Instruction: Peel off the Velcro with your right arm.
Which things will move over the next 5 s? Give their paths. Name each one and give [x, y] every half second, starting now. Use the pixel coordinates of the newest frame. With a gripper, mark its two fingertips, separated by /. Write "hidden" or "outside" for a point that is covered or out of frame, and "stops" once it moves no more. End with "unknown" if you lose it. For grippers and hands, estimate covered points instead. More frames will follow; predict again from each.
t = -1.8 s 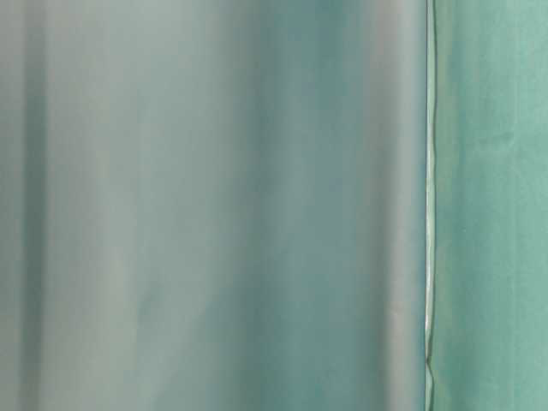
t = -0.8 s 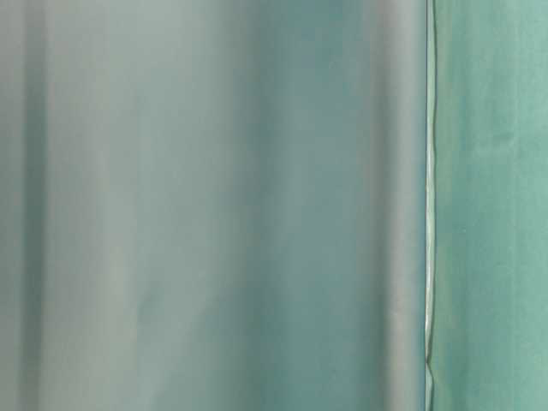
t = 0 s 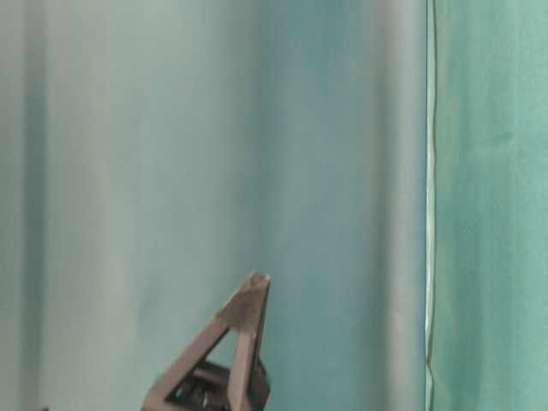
black Velcro strap: hidden hidden hidden hidden hidden hidden hidden hidden hidden [303, 200] [248, 216]
right gripper: [262, 274]/[265, 277] [355, 240]/[351, 237] [435, 239]/[413, 235] [511, 234]/[476, 231] [546, 228]/[529, 228] [546, 234]/[546, 231] [546, 233]/[546, 233] [546, 233]/[546, 232] [428, 234]/[425, 232] [325, 232]/[321, 230] [267, 238]/[268, 241]

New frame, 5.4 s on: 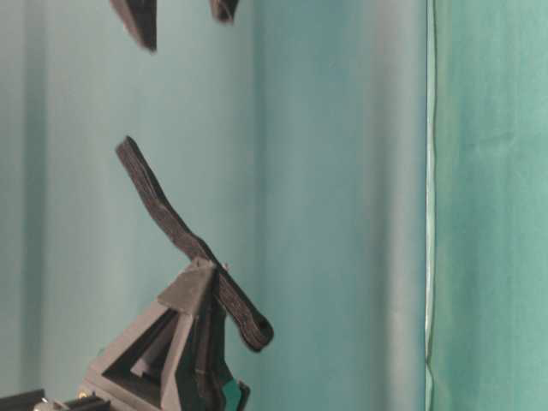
black Velcro strap: [193, 246] [216, 261] [218, 263] [223, 265] [227, 267] stops
left gripper: [152, 51]/[223, 21] [131, 119]/[206, 105] [144, 133]/[202, 127] [160, 150]/[197, 148] [158, 159]/[197, 157] [161, 163]/[200, 159] [163, 159]/[192, 157] [164, 155]/[184, 154] [165, 152]/[176, 153] [163, 155]/[172, 155] [153, 155]/[200, 154]
right gripper: [208, 262]/[217, 267] [231, 276]/[240, 281] [233, 276]/[242, 282] [238, 279]/[246, 284] [243, 281]/[251, 286] stops

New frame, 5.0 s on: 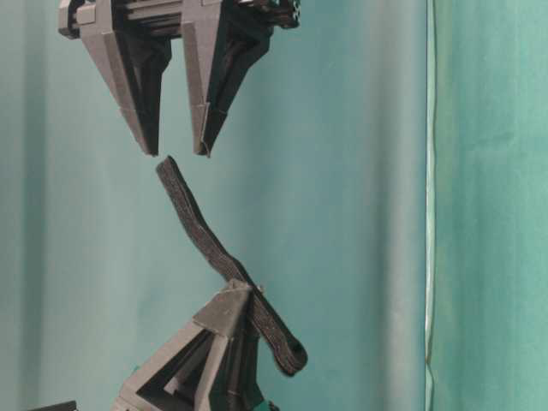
black Velcro strap: [230, 268] [231, 269] [233, 270] [232, 270] [233, 270] [235, 271] [236, 271] [237, 271] [241, 273] stops
left gripper: [153, 155]/[200, 154] [166, 157]/[196, 157] [174, 159]/[187, 159] [164, 159]/[170, 159] [172, 158]/[178, 158] [193, 162]/[200, 162] [209, 166]/[216, 166] [209, 166]/[216, 166] [199, 159]/[206, 159] [193, 152]/[203, 151] [194, 149]/[217, 148]
right gripper: [246, 283]/[253, 289] [248, 284]/[255, 290] [249, 285]/[257, 290] [249, 285]/[257, 290] [249, 285]/[257, 290] [249, 285]/[257, 290] [249, 285]/[257, 290] [250, 286]/[258, 291] [257, 289]/[264, 294] [260, 291]/[268, 296] [260, 291]/[268, 296]

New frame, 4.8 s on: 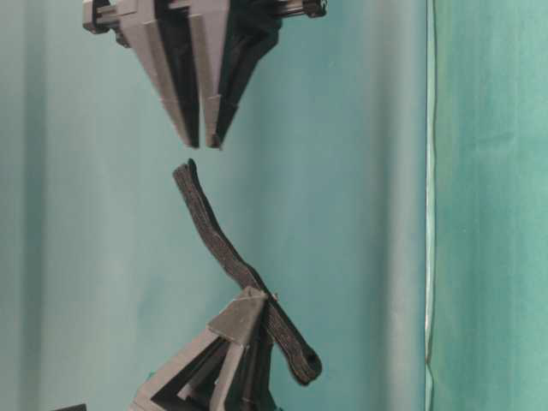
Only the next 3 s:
left gripper: [194, 147]/[212, 146] [193, 152]/[225, 151] [190, 160]/[222, 158] [186, 160]/[218, 160] [187, 166]/[219, 164] [196, 169]/[210, 168] [216, 179]/[222, 178]

